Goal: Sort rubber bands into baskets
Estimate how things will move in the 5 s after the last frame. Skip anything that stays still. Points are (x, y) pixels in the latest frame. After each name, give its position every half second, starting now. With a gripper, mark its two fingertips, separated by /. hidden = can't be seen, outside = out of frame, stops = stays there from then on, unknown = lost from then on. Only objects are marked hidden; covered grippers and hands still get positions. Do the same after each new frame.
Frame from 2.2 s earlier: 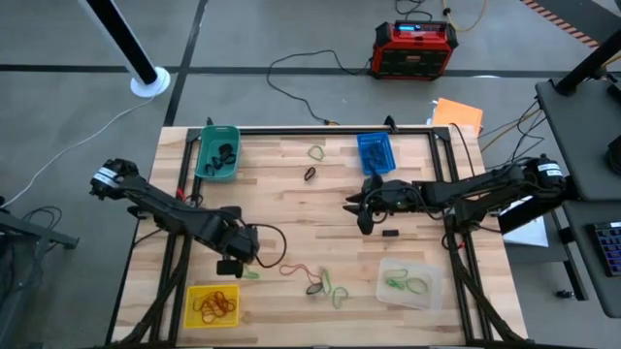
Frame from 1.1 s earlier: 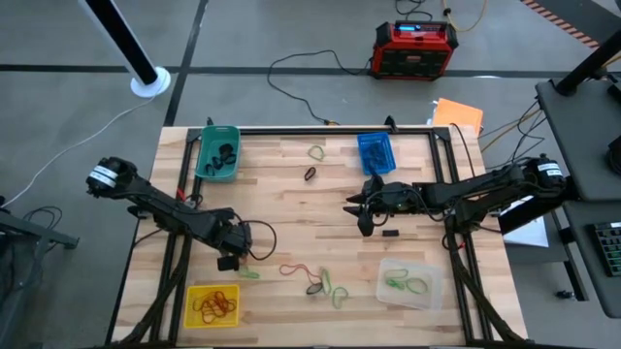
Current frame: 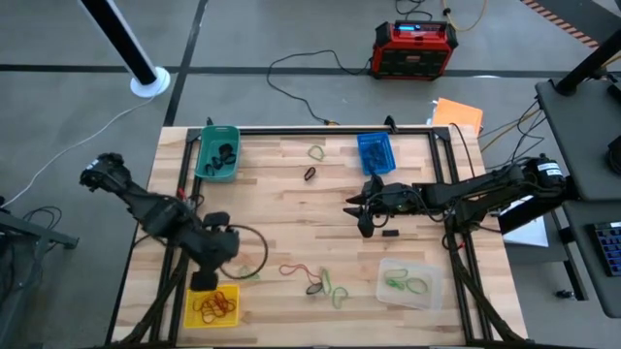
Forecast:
black rubber band: (390, 233) (390, 233) (390, 233) (390, 233) (390, 233) (390, 233) hidden hidden hidden hidden (332, 226)
robot's left gripper: (230, 260)/(230, 260) (203, 301)/(203, 301) (208, 305)/(208, 305) (215, 293)/(215, 297) (273, 270)/(272, 276) (289, 241)/(287, 246) (280, 201)/(280, 206) (285, 201)/(285, 206) (289, 204)/(289, 209) (291, 203)/(291, 208) (303, 211)/(302, 218)
robot's right gripper: (343, 209)/(345, 202) (343, 209)/(345, 202) (343, 209)/(345, 202) (343, 209)/(345, 202) (342, 211)/(345, 204) (364, 214)/(368, 208) (393, 224)/(394, 215) (391, 235)/(392, 225) (386, 239)/(387, 227) (388, 236)/(388, 232) (335, 228)/(335, 228)

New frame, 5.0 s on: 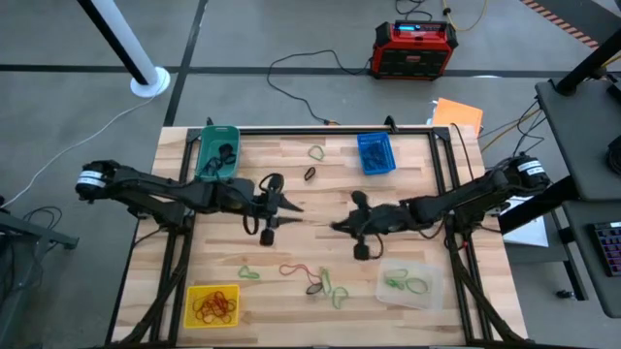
black rubber band: (332, 226) (323, 223) (314, 220) (306, 211) (281, 174) hidden hidden hidden (230, 148) stops
robot's left gripper: (303, 211)/(302, 218) (310, 214)/(308, 229) (312, 221)/(311, 224) (307, 214)/(307, 214) (261, 165)/(261, 165) (218, 143)/(218, 143) (210, 138)/(215, 141) (216, 139)/(225, 146) (274, 209)/(274, 221) (286, 238)/(284, 249) (299, 260)/(296, 272)
robot's right gripper: (335, 228)/(335, 228) (311, 222)/(311, 222) (305, 221)/(305, 221) (309, 214)/(309, 208) (312, 198)/(315, 185) (310, 199)/(314, 186) (311, 200)/(314, 187) (312, 200)/(316, 188) (318, 208)/(321, 196) (343, 234)/(344, 222) (356, 261)/(356, 248)

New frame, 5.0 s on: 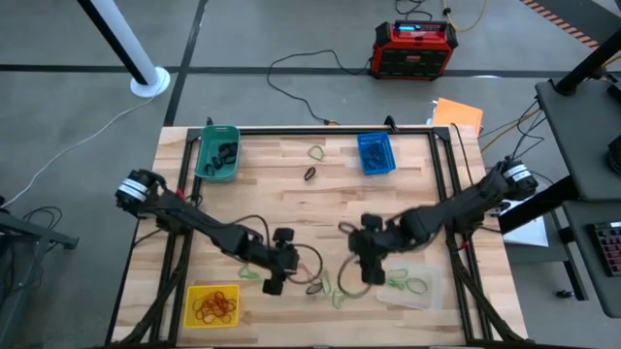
green rubber band: (325, 281) (325, 281) (325, 281) (326, 282) (346, 271) hidden hidden hidden hidden (408, 281) (408, 281)
robot's left gripper: (299, 260)/(296, 272) (301, 258)/(300, 270) (298, 251)/(298, 263) (298, 245)/(298, 257) (286, 233)/(287, 246) (278, 223)/(278, 237) (278, 224)/(277, 237) (277, 224)/(277, 237) (270, 245)/(269, 258) (266, 264)/(264, 276) (258, 271)/(257, 283)
robot's right gripper: (356, 261)/(356, 248) (335, 277)/(335, 266) (324, 276)/(324, 265) (324, 273)/(324, 272) (358, 250)/(358, 250) (399, 255)/(399, 255) (406, 258)/(407, 256) (403, 263)/(406, 254) (390, 251)/(393, 241) (375, 245)/(376, 234) (374, 247)/(375, 235)

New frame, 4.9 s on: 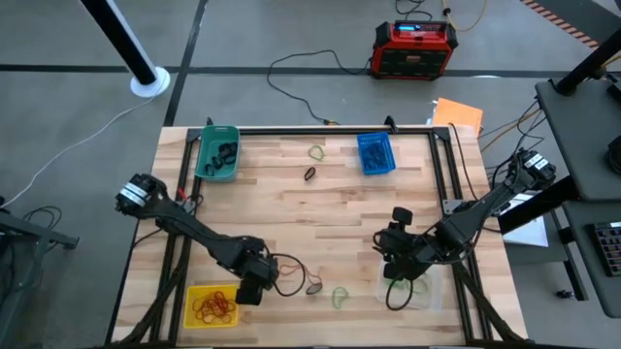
green rubber band: hidden hidden hidden (277, 197) (310, 207) (327, 214) (344, 222) (358, 229) hidden (398, 278) (398, 278)
robot's left gripper: (259, 271)/(257, 283) (257, 269)/(256, 277) (266, 256)/(266, 256) (277, 195)/(277, 195) (308, 201)/(308, 201) (329, 208)/(329, 208) (330, 208)/(330, 208) (326, 200)/(325, 214) (316, 193)/(317, 206) (308, 168)/(312, 179) (304, 164)/(309, 173)
robot's right gripper: (374, 247)/(376, 235) (373, 247)/(375, 235) (372, 242)/(374, 230) (364, 221)/(369, 210) (331, 218)/(334, 205) (323, 216)/(325, 204) (330, 210)/(330, 210) (374, 247)/(374, 247) (404, 276)/(405, 271) (381, 257)/(384, 245) (373, 246)/(375, 233)

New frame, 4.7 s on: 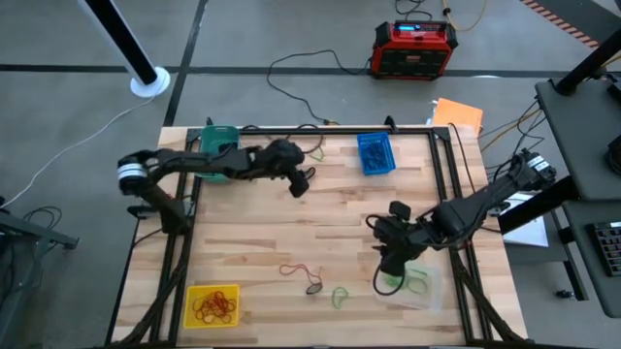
black rubber band: (310, 174) hidden hidden hidden hidden hidden hidden hidden (224, 150) stops
robot's left gripper: (303, 164)/(309, 173) (307, 165)/(312, 174) (308, 168)/(312, 175) (299, 168)/(299, 168) (237, 138)/(237, 138) (222, 147)/(222, 147) (219, 147)/(225, 149) (250, 158)/(257, 164) (267, 184)/(271, 193) (266, 183)/(270, 192) (261, 172)/(266, 181)
robot's right gripper: (374, 248)/(376, 235) (374, 245)/(376, 233) (374, 246)/(376, 233) (373, 246)/(375, 233) (370, 243)/(372, 230) (367, 245)/(368, 232) (364, 246)/(366, 233) (358, 236)/(361, 224) (342, 196)/(348, 186) (323, 170)/(329, 161) (310, 161)/(316, 153)

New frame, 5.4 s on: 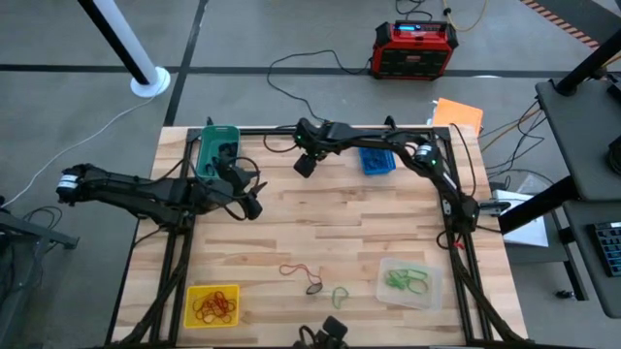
robot's left gripper: (261, 173)/(266, 182) (260, 173)/(266, 182) (260, 173)/(266, 181) (260, 173)/(266, 181) (263, 176)/(269, 185) (265, 177)/(270, 185) (265, 177)/(270, 185) (265, 177)/(270, 185) (265, 177)/(270, 185) (270, 177)/(275, 186) (281, 195)/(284, 205)
robot's right gripper: (307, 160)/(312, 153) (313, 162)/(314, 160) (314, 160)/(314, 160) (315, 155)/(315, 155) (322, 152)/(324, 151) (318, 161)/(322, 156) (320, 160)/(320, 160) (336, 184)/(336, 184) (381, 262)/(381, 262) (406, 279)/(406, 279) (393, 267)/(396, 259)

